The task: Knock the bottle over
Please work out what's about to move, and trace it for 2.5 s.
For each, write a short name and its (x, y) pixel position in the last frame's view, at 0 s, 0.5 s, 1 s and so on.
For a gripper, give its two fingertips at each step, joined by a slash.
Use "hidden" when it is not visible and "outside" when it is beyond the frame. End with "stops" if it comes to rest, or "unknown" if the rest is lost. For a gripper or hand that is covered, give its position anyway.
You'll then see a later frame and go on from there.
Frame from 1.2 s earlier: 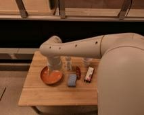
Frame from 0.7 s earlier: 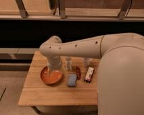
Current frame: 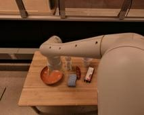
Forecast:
robot's right gripper: (50, 76)/(64, 74) (50, 76)/(64, 74) (53, 75)/(62, 75) (59, 74)/(60, 74) (65, 70)/(66, 70) (68, 70)/(69, 70)

